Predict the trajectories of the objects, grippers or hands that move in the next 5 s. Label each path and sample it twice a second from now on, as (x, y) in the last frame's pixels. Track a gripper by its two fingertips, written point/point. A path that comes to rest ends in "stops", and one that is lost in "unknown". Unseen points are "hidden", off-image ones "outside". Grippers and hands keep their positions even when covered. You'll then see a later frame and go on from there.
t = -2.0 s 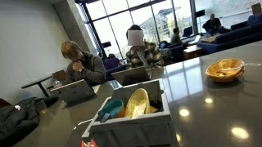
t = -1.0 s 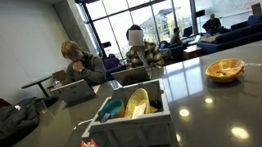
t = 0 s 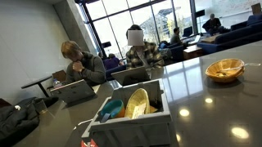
robot gripper: outside outside outside outside outside outside (257, 33)/(260, 31) (242, 41)/(246, 39) (234, 50)/(238, 47) (231, 57)/(235, 53) (229, 63)/(233, 58)

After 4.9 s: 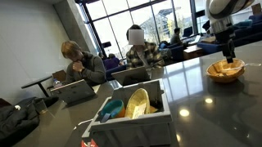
robot gripper: (230, 63)/(233, 58) (226, 62)/(230, 57) (221, 59)/(226, 55) (218, 57)/(223, 53) (216, 62)/(221, 57) (220, 65)/(226, 61) (225, 68)/(233, 65) (227, 71)/(236, 67) (228, 71)/(235, 69) (229, 71)/(233, 70) (230, 71)/(232, 71)

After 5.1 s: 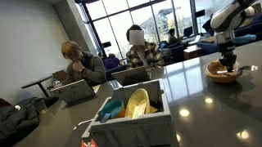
robot gripper: (230, 71)/(231, 71) (227, 69)/(228, 69) (219, 59)/(222, 58) (227, 67)/(232, 64) (228, 70)/(233, 66) (226, 73)/(230, 69) (223, 73)/(228, 71) (221, 73)/(225, 72) (219, 73)/(224, 73) (218, 73)/(224, 75) (216, 73)/(223, 76)

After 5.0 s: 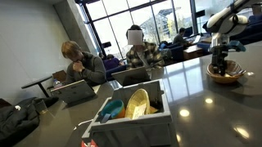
woven wicker basket: (225, 72) (225, 71) (225, 71) (230, 71) stops
robot gripper: (216, 73)/(223, 76) (224, 75)/(232, 75) (233, 73)/(237, 71) (242, 73)/(246, 71) (243, 74)/(246, 72) (239, 76)/(243, 74) (235, 78)/(239, 76) (230, 77)/(233, 75) (227, 75)/(231, 74) (225, 72)/(230, 72) (229, 71)/(235, 71)

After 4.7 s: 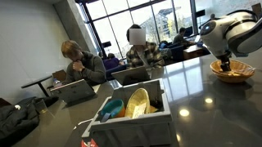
robot gripper: (225, 71)/(230, 71) (230, 70)/(237, 70) (230, 62)/(236, 62) (234, 50)/(239, 46) (218, 45)/(226, 43) (216, 45)/(224, 42) stops

